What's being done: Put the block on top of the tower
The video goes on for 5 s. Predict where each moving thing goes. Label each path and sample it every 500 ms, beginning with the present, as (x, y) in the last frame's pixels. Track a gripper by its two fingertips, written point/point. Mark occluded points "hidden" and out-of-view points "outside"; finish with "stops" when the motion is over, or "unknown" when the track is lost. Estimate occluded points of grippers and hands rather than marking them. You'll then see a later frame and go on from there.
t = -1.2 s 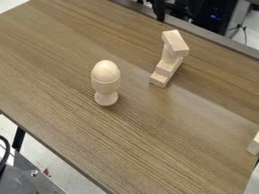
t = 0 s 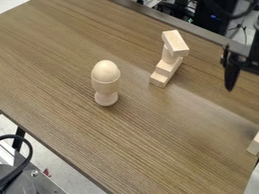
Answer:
small wooden block: (256, 143) (256, 143) (254, 143) (249, 141) (243, 133) (230, 115) (206, 58) (196, 27) (177, 27) (170, 30) (173, 32)
black robot gripper: (229, 91)/(257, 100) (231, 117)/(257, 129) (229, 134)/(257, 150) (225, 136)/(252, 155) (230, 137)/(247, 148) (218, 122)/(235, 127) (196, 69)/(213, 69) (186, 38)/(203, 39) (168, 38)/(184, 38) (162, 42)/(177, 42) (165, 44)/(180, 44)

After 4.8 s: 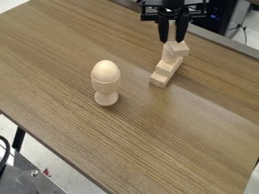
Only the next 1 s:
small wooden block: (172, 31) (175, 34) (179, 38)
black robot gripper: (164, 43)/(179, 43) (167, 46)/(182, 46) (170, 49)/(187, 49)

